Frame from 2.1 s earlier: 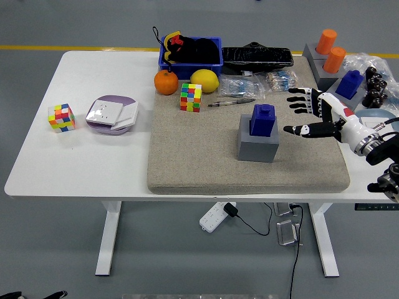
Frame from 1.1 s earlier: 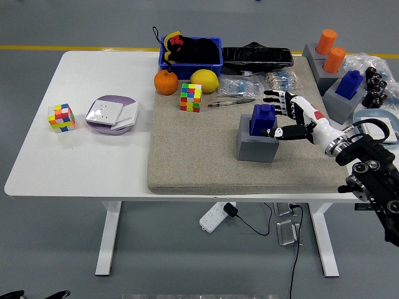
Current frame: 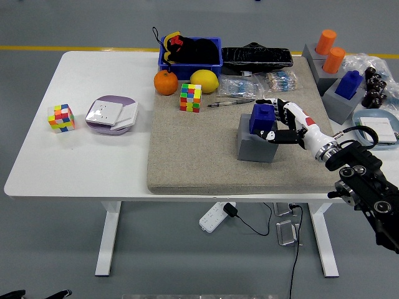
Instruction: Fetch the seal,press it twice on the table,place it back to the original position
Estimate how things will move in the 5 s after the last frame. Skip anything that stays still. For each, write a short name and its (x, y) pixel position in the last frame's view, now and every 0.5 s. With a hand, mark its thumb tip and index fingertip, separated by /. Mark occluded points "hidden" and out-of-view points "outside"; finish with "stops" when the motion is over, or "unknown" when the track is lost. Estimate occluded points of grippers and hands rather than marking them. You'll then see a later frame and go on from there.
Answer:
blue block seal: (262, 121) (262, 117) (260, 113) (284, 100) (320, 114) (319, 138) (317, 146) (309, 126) (292, 98) (270, 106) (262, 116)
right robot hand: (254, 131)/(256, 102) (256, 128)/(257, 100) (257, 125)/(257, 96) (282, 112)/(284, 82) (316, 125)/(322, 97) (314, 146)/(322, 121) (311, 154)/(320, 131) (304, 135)/(312, 109) (290, 110)/(294, 79) (268, 118)/(270, 88) (258, 125)/(261, 97)

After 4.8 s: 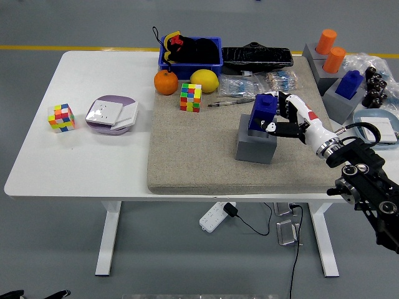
blue block seal: (262, 113) (261, 119) (260, 120) (260, 119) (263, 118) (264, 119) (263, 119) (260, 120) stops
right robot hand: (259, 123)/(262, 95) (257, 127)/(259, 100) (255, 129)/(257, 102) (256, 128)/(257, 101) (258, 127)/(260, 100) (259, 127)/(262, 100) (258, 128)/(260, 100) (256, 130)/(257, 102) stops

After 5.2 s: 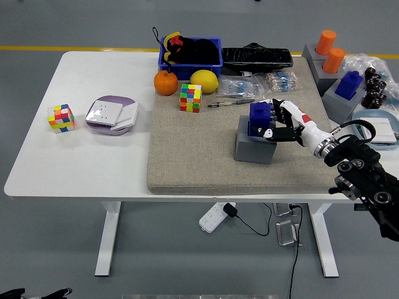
robot's right hand: (253, 128) (252, 127) (252, 125) (253, 123) (255, 120) (252, 125) (250, 124) (252, 127) (250, 127) (248, 125) (248, 123)

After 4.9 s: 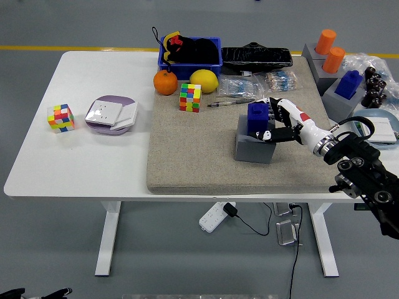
right robot hand: (250, 134)/(249, 103) (249, 135)/(248, 102) (250, 134)/(249, 101) (251, 131)/(251, 96) (257, 125)/(259, 86) (281, 109)/(287, 73) (329, 83)/(341, 57) (367, 92)/(385, 70) (380, 97)/(398, 77) (382, 100)/(398, 79) (379, 110)/(398, 89)

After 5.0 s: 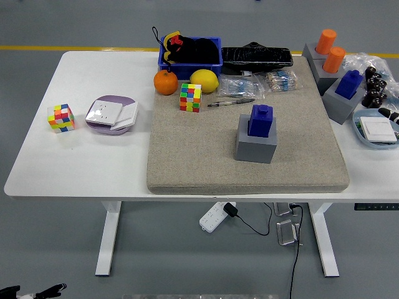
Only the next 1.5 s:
right robot hand: (379, 110)/(398, 89) (377, 115)/(397, 95) (373, 120)/(391, 100) (369, 125)/(387, 105)

